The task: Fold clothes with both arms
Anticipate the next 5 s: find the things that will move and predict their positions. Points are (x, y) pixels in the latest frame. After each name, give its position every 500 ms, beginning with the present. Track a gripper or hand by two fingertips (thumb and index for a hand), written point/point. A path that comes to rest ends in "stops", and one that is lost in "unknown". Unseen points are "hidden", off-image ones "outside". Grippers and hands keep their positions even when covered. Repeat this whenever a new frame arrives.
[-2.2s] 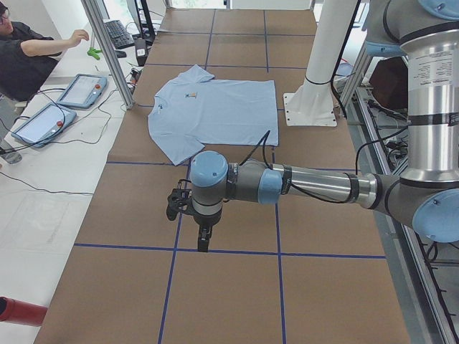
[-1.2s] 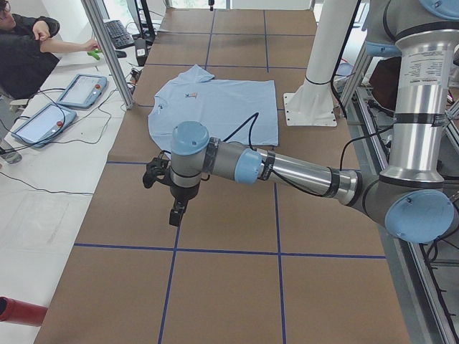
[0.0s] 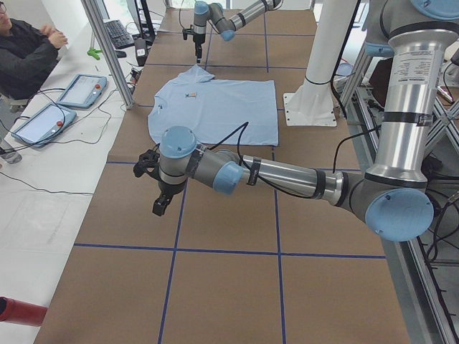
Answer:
hand on the left: (52, 29)/(55, 31) (40, 24)/(44, 24) (28, 20)/(33, 17) (16, 15)/(22, 11) (17, 12)/(23, 9) (17, 9)/(25, 8) (18, 7)/(27, 7) outside outside outside outside
hand on the right: (60, 33)/(66, 39) (44, 31)/(47, 35) (28, 30)/(28, 32) (13, 28)/(9, 28) (25, 38)/(24, 40) (37, 48)/(39, 52) (48, 53)/(53, 58) (57, 45)/(61, 49) (66, 44)/(71, 47) (77, 54)/(82, 55) (77, 55)/(82, 56)
robot's left gripper: (162, 212)/(176, 191) (162, 212)/(176, 191) (162, 212)/(176, 191) (162, 212)/(176, 191) (162, 212)/(176, 192) (162, 211)/(175, 190) (161, 209)/(175, 188) (160, 211)/(174, 189) (158, 207)/(171, 186) (158, 185)/(166, 164) (176, 164)/(176, 147)
robot's right gripper: (199, 63)/(197, 57) (198, 67)/(196, 60) (198, 69)/(197, 62) (197, 69)/(196, 64) (196, 69)/(196, 66) (196, 67)/(196, 67) (197, 70)/(197, 70) (188, 90)/(188, 90) (181, 97)/(182, 92) (183, 93)/(185, 85) (192, 77)/(194, 68)

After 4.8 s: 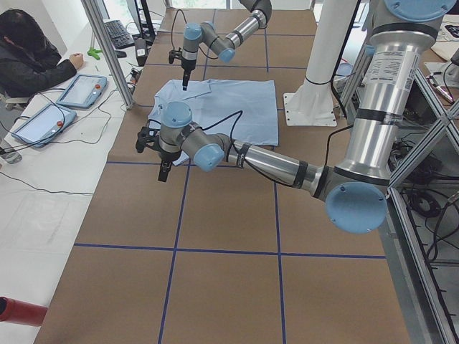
robot's left gripper: (169, 173)/(173, 154) (175, 160)/(174, 144) (172, 167)/(171, 152) (177, 167)/(176, 153) (177, 168)/(176, 155) (176, 168)/(176, 156) (176, 165)/(175, 158) (176, 155)/(176, 154) (175, 131)/(174, 131) (172, 115)/(171, 114) (173, 117)/(172, 108)
robot's right gripper: (188, 86)/(190, 76) (194, 67)/(196, 57) (196, 61)/(198, 51) (196, 61)/(198, 51) (196, 61)/(198, 51) (196, 61)/(198, 51) stops

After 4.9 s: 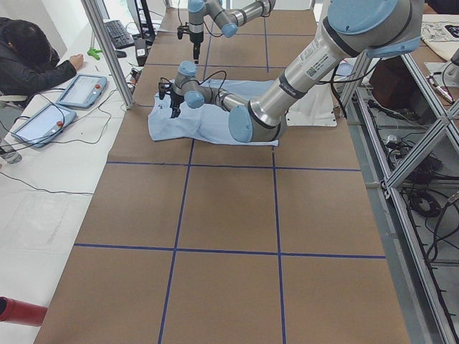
robot's left gripper: (173, 118)/(172, 110) (183, 122)/(182, 108) (198, 130)/(200, 116) (212, 133)/(215, 117) (213, 129)/(216, 114) stops
robot's right gripper: (197, 64)/(199, 55) (201, 66)/(203, 57) (220, 71)/(223, 64) (251, 81)/(253, 73) (264, 87)/(266, 78) (268, 87)/(269, 79) (269, 83)/(270, 80) (271, 81)/(271, 80) (271, 84)/(272, 78) (272, 85)/(273, 80) (272, 83)/(273, 82)

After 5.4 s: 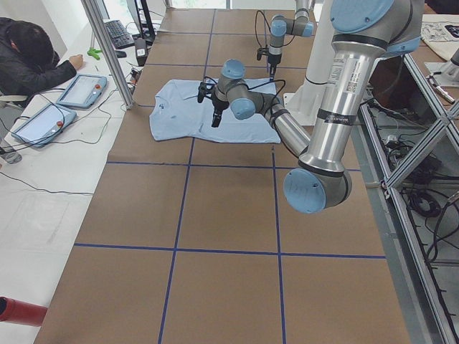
light blue T-shirt: (216, 110) (216, 110) (216, 110) (216, 110) (216, 110) (216, 110) (216, 110) (216, 109) (220, 108) (229, 106) (226, 106)
robot's left gripper: (213, 127)/(216, 111) (234, 125)/(232, 109) (267, 136)/(261, 123) (277, 143)/(271, 131) (279, 146)/(272, 135) (279, 146)/(274, 137) (278, 144)/(276, 141) (277, 139)/(277, 139) (281, 129)/(281, 128) (291, 116)/(291, 116) (289, 112)/(289, 112)
robot's right gripper: (272, 82)/(272, 81) (267, 77)/(267, 77) (265, 75)/(265, 75) (264, 75)/(264, 75) (263, 75)/(263, 75) (263, 74)/(263, 74) (262, 74)/(262, 74) (262, 73)/(263, 73) (268, 69)/(268, 69) (282, 58)/(282, 58) (279, 59)/(279, 59)

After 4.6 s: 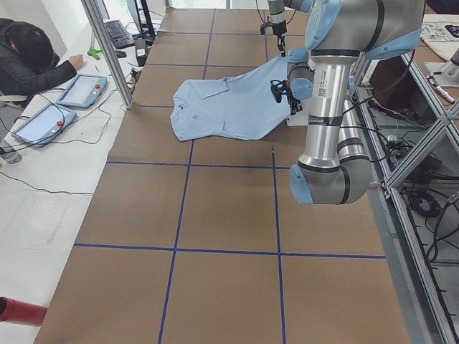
light blue T-shirt: (231, 105) (225, 106) (218, 107) (212, 107) (209, 107) (206, 107) (204, 108) stops
robot's left gripper: (292, 115)/(292, 114) (284, 112)/(283, 111) (249, 114)/(249, 113) (219, 116)/(218, 116) (195, 125)/(195, 125) (184, 132)/(184, 132) (181, 133)/(181, 132) (179, 135)/(179, 134) (179, 134)/(179, 134) (179, 134)/(179, 133) (179, 135)/(177, 125)
robot's right gripper: (284, 57)/(284, 57) (273, 60)/(273, 60) (241, 58)/(241, 57) (216, 60)/(217, 60) (195, 66)/(195, 66) (187, 72)/(187, 72) (184, 74)/(184, 74) (182, 72)/(182, 72) (182, 72)/(182, 72) (184, 75)/(184, 74) (181, 75)/(186, 71)

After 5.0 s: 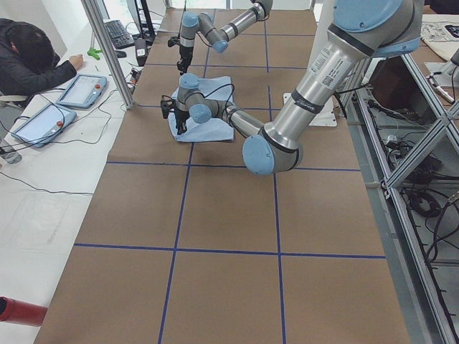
light blue T-shirt: (202, 109) (202, 109) (202, 109) (202, 109) (202, 109) (203, 109) (218, 102) (236, 93) (242, 91) stops
robot's left gripper: (179, 135)/(177, 125) (180, 132)/(177, 118) (180, 131)/(177, 117) (180, 131)/(177, 117) (180, 131)/(177, 117) (181, 130)/(178, 115) (181, 129)/(178, 115) (181, 127)/(178, 113) (184, 123)/(181, 109) (219, 120)/(213, 106) (251, 125)/(242, 115)
robot's right gripper: (181, 75)/(186, 70) (198, 72)/(203, 66) (215, 79)/(219, 73) (219, 82)/(222, 76) (223, 83)/(225, 77) (229, 79)/(229, 79) (238, 74)/(238, 74) (267, 69)/(267, 69) (284, 70)/(284, 67) (260, 63)/(261, 59) (244, 60)/(247, 56)

